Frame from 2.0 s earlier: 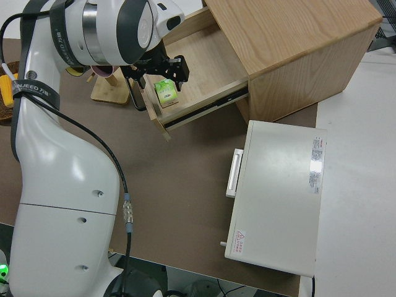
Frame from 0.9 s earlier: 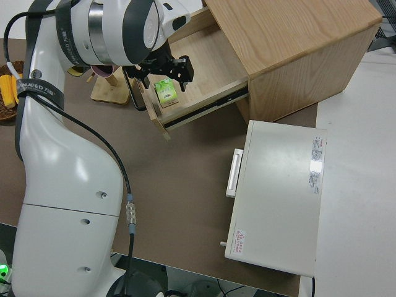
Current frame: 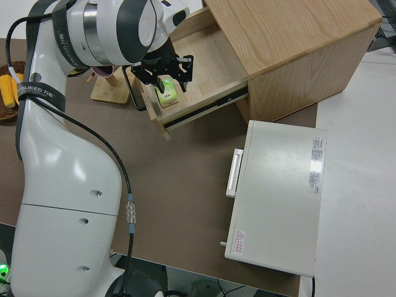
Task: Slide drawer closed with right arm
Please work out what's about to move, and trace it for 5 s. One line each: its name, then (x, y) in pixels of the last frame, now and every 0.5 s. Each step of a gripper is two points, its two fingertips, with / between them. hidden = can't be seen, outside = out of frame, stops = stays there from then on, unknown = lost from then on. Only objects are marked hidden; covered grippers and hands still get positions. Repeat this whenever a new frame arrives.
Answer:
wooden drawer with black handle: (184, 73) (184, 73) (184, 73) (184, 73) (184, 73) (184, 73) (184, 73) (184, 73) (184, 73) (184, 73) (193, 69)
small green carton: (166, 92) (166, 92) (166, 92) (166, 92) (166, 92) (166, 92) (166, 92) (166, 92) (166, 92) (166, 92) (174, 88)
black robot gripper: (162, 92)/(184, 92) (170, 92)/(177, 92) (156, 91)/(159, 91) (132, 89)/(135, 89) (108, 87)/(111, 87) (106, 95)/(110, 94) (105, 103)/(108, 101) (107, 107)/(110, 105) (114, 106)/(118, 104) (122, 105)/(126, 103) (135, 101)/(140, 99)

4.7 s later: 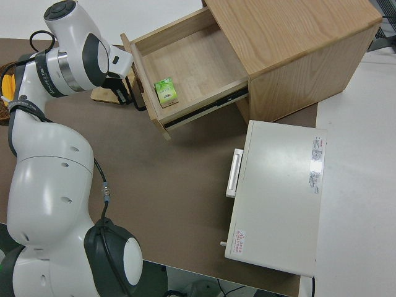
wooden drawer with black handle: (184, 73) (200, 66) (215, 59) (229, 53) (241, 47) (250, 43) (257, 40) (262, 38) stops
small green carton: (166, 92) (182, 85) (197, 78) (212, 71) (224, 65) (233, 61) hidden hidden hidden hidden hidden
black robot gripper: (126, 105)/(130, 102) (144, 98)/(148, 96) (162, 92)/(166, 90) (178, 87)/(183, 84) (191, 84)/(196, 82) (200, 82)/(205, 80) (209, 82)/(214, 79) (215, 82)/(219, 79) (216, 82)/(221, 79) (178, 86)/(181, 84) (154, 89)/(160, 88)

